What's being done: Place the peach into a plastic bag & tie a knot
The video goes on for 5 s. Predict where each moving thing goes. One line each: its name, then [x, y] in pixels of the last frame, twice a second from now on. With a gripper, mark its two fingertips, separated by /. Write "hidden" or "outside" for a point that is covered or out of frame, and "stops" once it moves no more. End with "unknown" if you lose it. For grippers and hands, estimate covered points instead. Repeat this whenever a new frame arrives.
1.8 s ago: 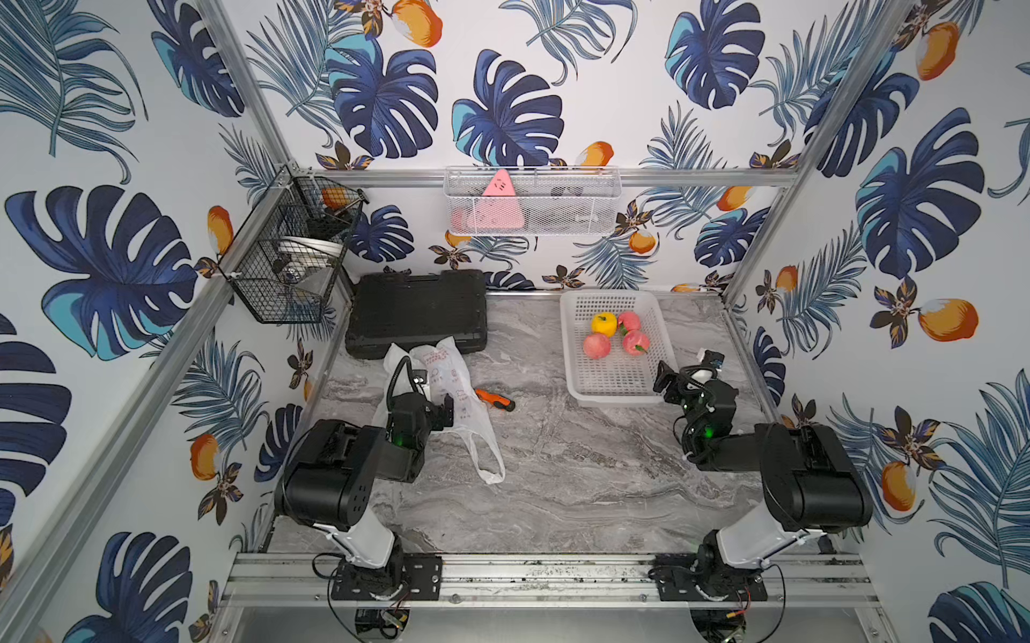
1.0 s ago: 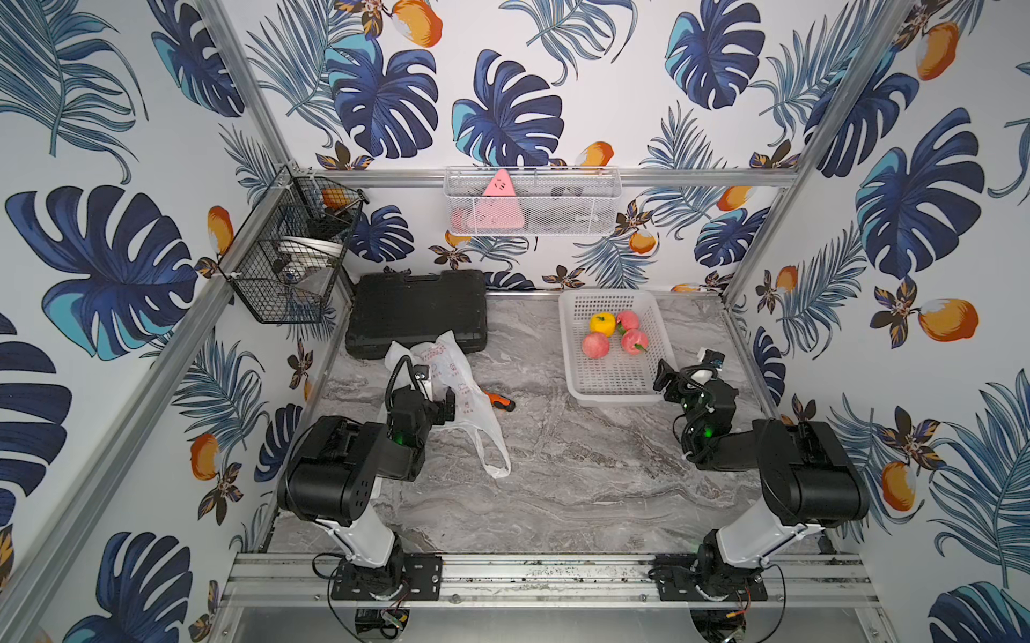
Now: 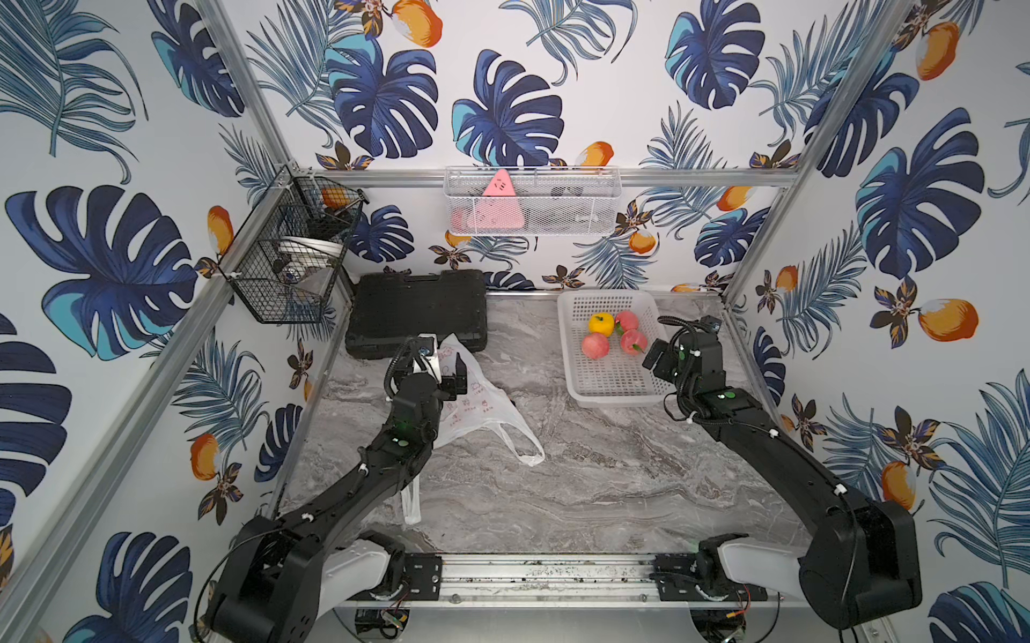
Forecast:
white plastic bag: [459, 407] [459, 407] [459, 407] [459, 407] [491, 386] [502, 391] [512, 401] [522, 412] stops
robot's left gripper: [414, 355]/[458, 355] [413, 358]/[452, 352] [418, 382]/[450, 379] [428, 386]/[456, 385] [461, 385]/[493, 397] [510, 403]/[541, 428] [511, 385]/[547, 405] [524, 373]/[551, 405] [549, 381]/[557, 395] [537, 371]/[538, 372] [535, 371]/[536, 372]
robot's right gripper: [656, 346]/[694, 362] [572, 385]/[604, 389] [517, 459]/[542, 451] [528, 442]/[540, 439] [550, 397]/[551, 397] [560, 384]/[561, 384] [555, 380]/[555, 380] [563, 387]/[565, 387] [559, 386]/[560, 385] [577, 354]/[589, 355] [568, 395]/[585, 400]

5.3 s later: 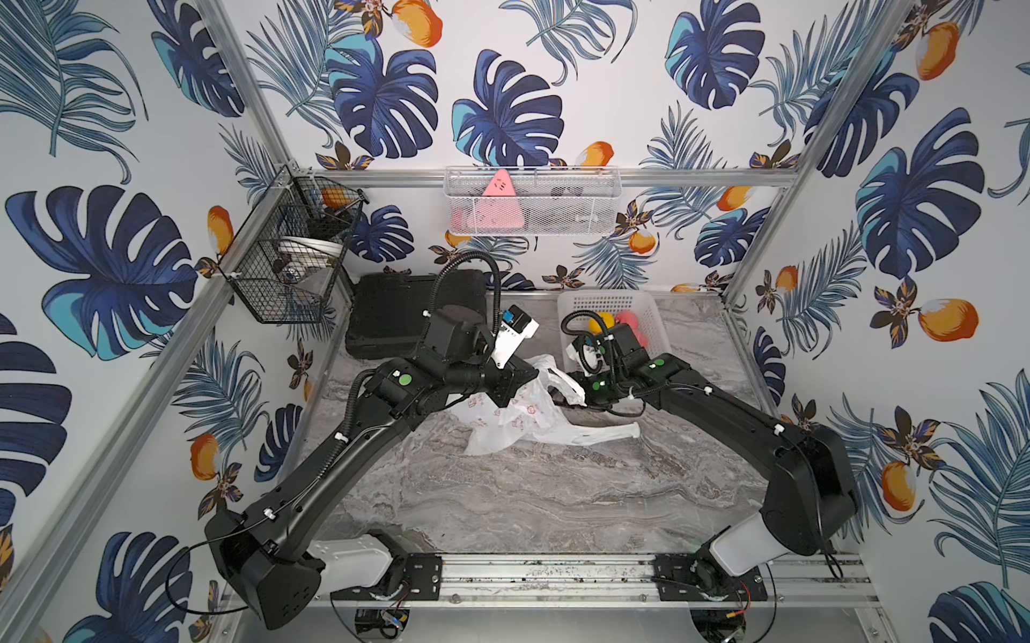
robot's left gripper: [536, 372]/[537, 373] [536, 371]/[537, 371] [530, 370]/[531, 370] [485, 397]/[502, 405] [503, 383]/[529, 420] [538, 369]/[539, 370] [515, 379]/[516, 379] stops
robot's right gripper: [547, 400]/[565, 403] [533, 413]/[551, 414] [543, 398]/[544, 398] [573, 393]/[573, 393] [564, 396]/[564, 396] [568, 400]/[569, 400] [565, 365]/[581, 372] [597, 343]/[626, 358] [586, 346]/[614, 358] [587, 342]/[613, 353] [593, 335]/[613, 343]

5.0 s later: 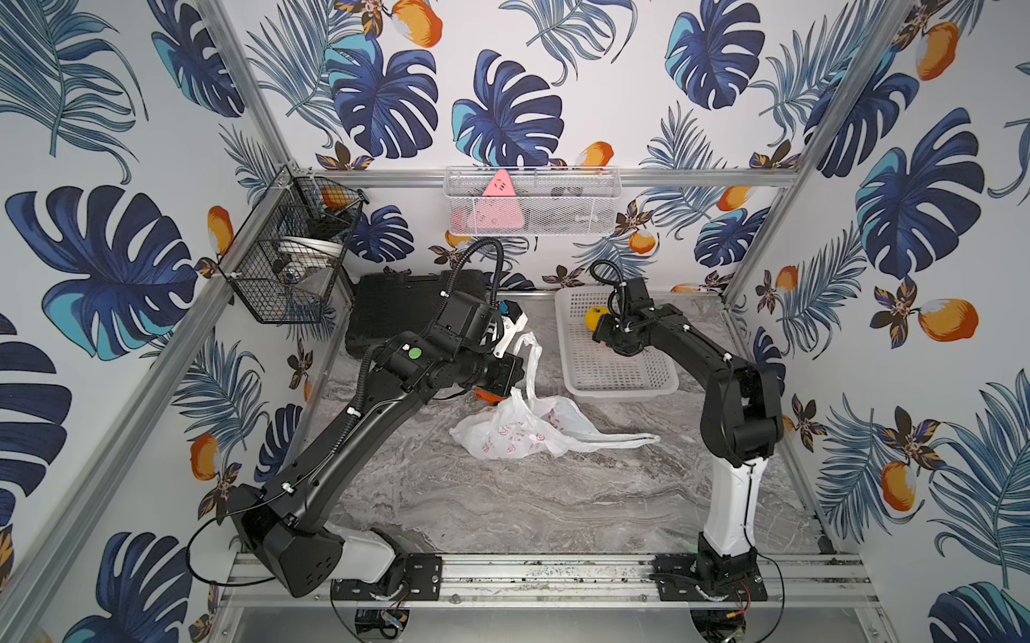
white plastic bag: [525, 423] [517, 421] [496, 413] [502, 424] [505, 424] [505, 423] [504, 423] stops
large pink peach: hidden [549, 400] [536, 412] hidden hidden [548, 417] [541, 423] stops
yellow peach: [597, 318] [597, 318] [597, 318] [597, 318] [597, 318] [597, 318] [597, 318] hidden hidden [568, 349] hidden
robot's left gripper: [522, 374]/[523, 374] [527, 367]/[528, 367] [542, 372]/[543, 373] [579, 381]/[580, 381] [582, 390]/[582, 390] [539, 393]/[539, 394] stops
robot's right gripper: [594, 335]/[613, 343] [551, 396]/[569, 399] [516, 425]/[533, 431] [515, 399]/[528, 408] [524, 403]/[541, 414] [526, 405]/[555, 413] [581, 339]/[611, 353] [585, 328]/[613, 337] [588, 316]/[609, 322] [583, 333]/[599, 338] [532, 423]/[547, 422]

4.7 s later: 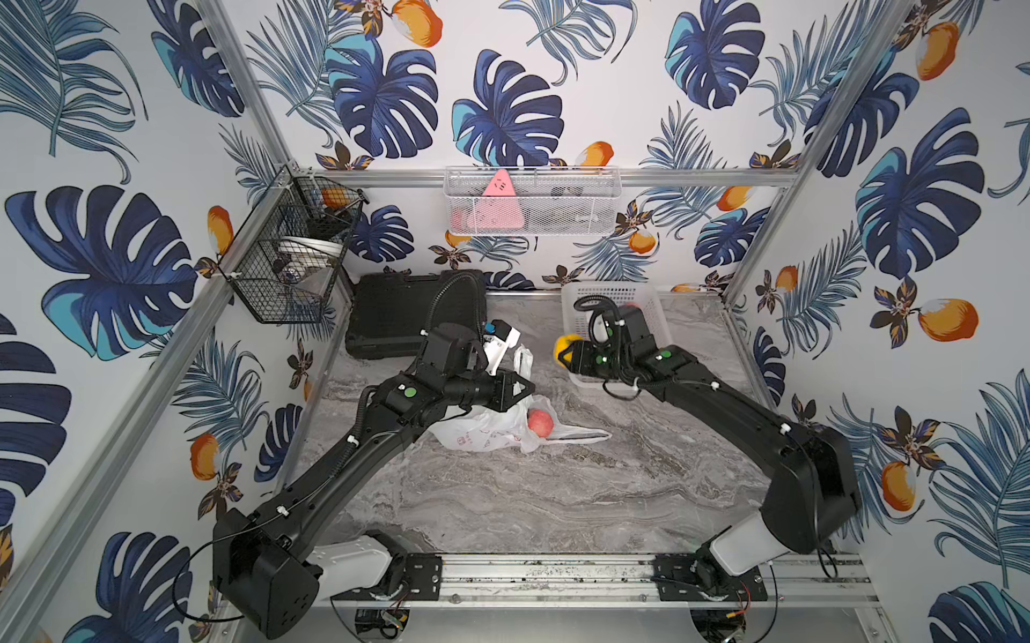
white plastic bag: [499, 423] [494, 424] [489, 425] [497, 422] [526, 410] [554, 399] [586, 408] [588, 419] [573, 414] [539, 416] [523, 427]
large pink peach: [541, 423] [535, 422] [530, 420] [533, 416] [551, 406] [569, 396] [599, 401] hidden hidden hidden hidden
pink peach with leaf: hidden hidden hidden [635, 332] [634, 327] [633, 322] [633, 322] [633, 322] [633, 322] hidden [628, 307]
robot's left gripper: [534, 387]/[534, 388] [542, 390]/[543, 390] [539, 385]/[540, 385] [532, 385]/[533, 385] [531, 386]/[532, 387] [527, 357]/[528, 357] [545, 398]/[546, 398] [533, 367]/[534, 367] [547, 343]/[548, 343] [577, 319]/[578, 320] [559, 353]/[560, 354]
robot's right gripper: [562, 357]/[578, 360] [514, 426]/[528, 427] [503, 414]/[528, 421] [586, 425]/[616, 441] [584, 424]/[593, 431] [622, 343]/[622, 343] [654, 358]/[663, 363] [665, 304]/[688, 322] [633, 315]/[655, 330] [625, 319]/[648, 334] [630, 321]/[641, 329]

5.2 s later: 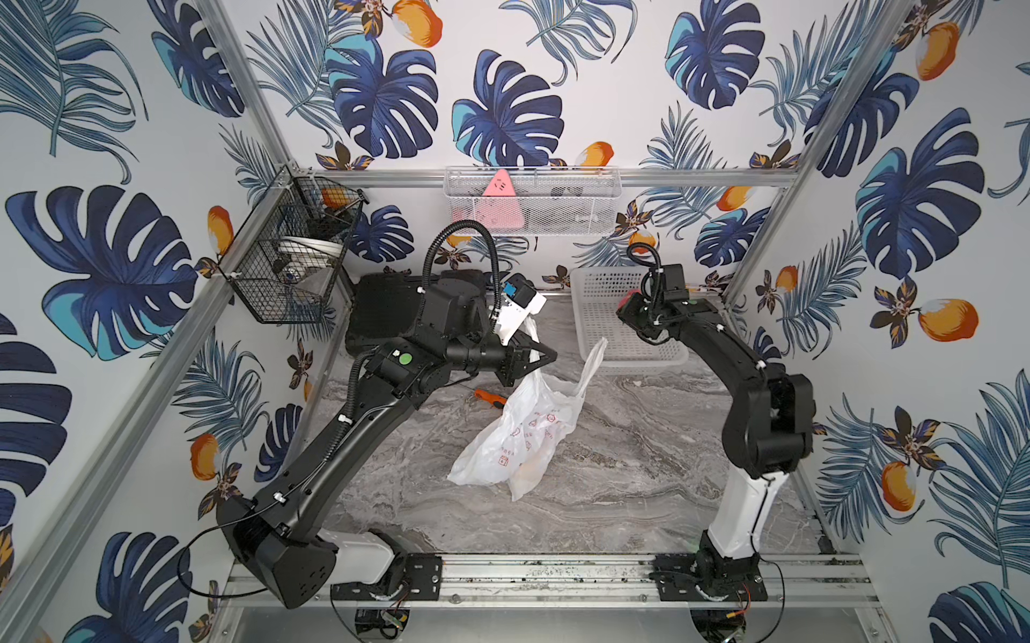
white plastic bag: [525, 431] [523, 432] [510, 436] [503, 435] [513, 419] stops
yellow peach: hidden hidden hidden [484, 476] [502, 457] [502, 455] [502, 455] [502, 455] [504, 456] [507, 460] [509, 463]
pink peach with leaf: [628, 307] [562, 341] hidden hidden hidden hidden hidden hidden hidden hidden hidden
small pink peach: hidden hidden hidden [636, 301] [636, 301] hidden hidden hidden hidden [644, 299] [568, 355]
robot's left gripper: [555, 355]/[555, 355] [559, 359]/[560, 360] [559, 357]/[560, 358] [563, 355]/[563, 356] [544, 336]/[545, 337] [540, 337]/[541, 337] [546, 345]/[547, 346] [545, 353]/[546, 354] [545, 354]/[545, 355] [543, 348]/[543, 349] [554, 354]/[554, 354]
robot's right gripper: [618, 312]/[630, 321] [553, 356]/[563, 358] [545, 415]/[551, 415] [510, 420]/[526, 424] [558, 349]/[574, 359] [613, 313]/[639, 327] [623, 308]/[649, 317] [625, 301]/[647, 309] [630, 312]/[641, 316] [630, 301]/[642, 310] [556, 369]/[566, 372]

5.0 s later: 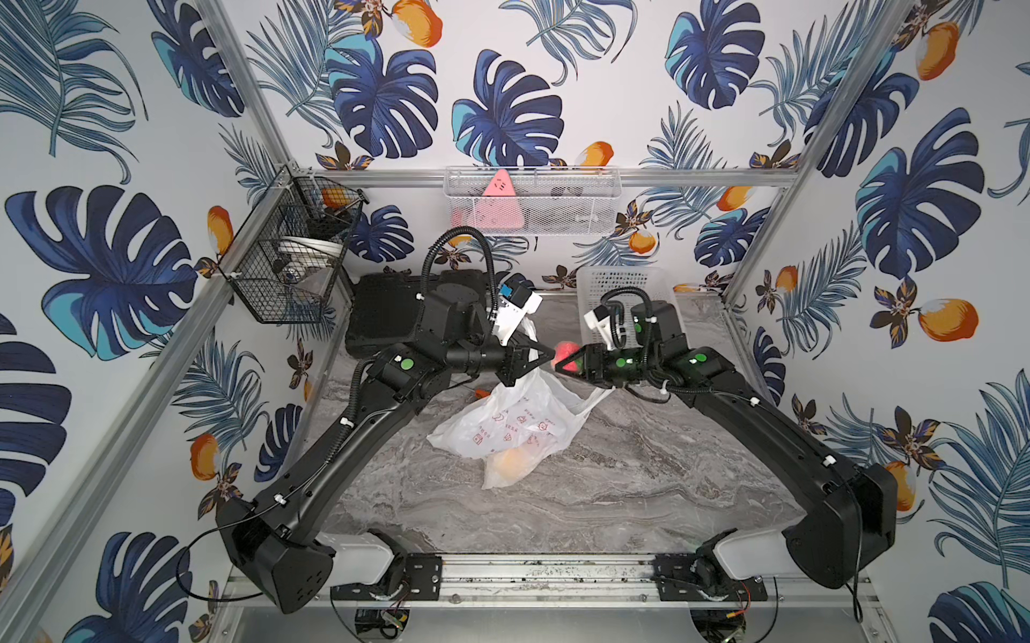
white plastic bag: [517, 424] [509, 445] [520, 443] [520, 439] [518, 440] [536, 408] [577, 412] [592, 413] stops
yellow peach: [509, 463] [513, 485] [510, 483] [513, 481] [515, 481] hidden hidden hidden hidden hidden hidden
robot's left gripper: [554, 354]/[554, 354] [561, 358]/[562, 358] [556, 356]/[556, 357] [550, 353]/[550, 353] [550, 354]/[551, 355] [521, 330]/[522, 330] [535, 373]/[536, 374] [545, 376]/[546, 377] [560, 381]/[561, 382] stops
robot's right gripper: [556, 369]/[566, 372] [522, 412]/[534, 417] [526, 424]/[543, 426] [592, 393]/[626, 402] [605, 383]/[634, 401] [631, 333]/[633, 333] [635, 317]/[635, 317] [637, 321]/[660, 326] [569, 341]/[593, 340] [539, 342]/[554, 349] [533, 339]/[540, 345]

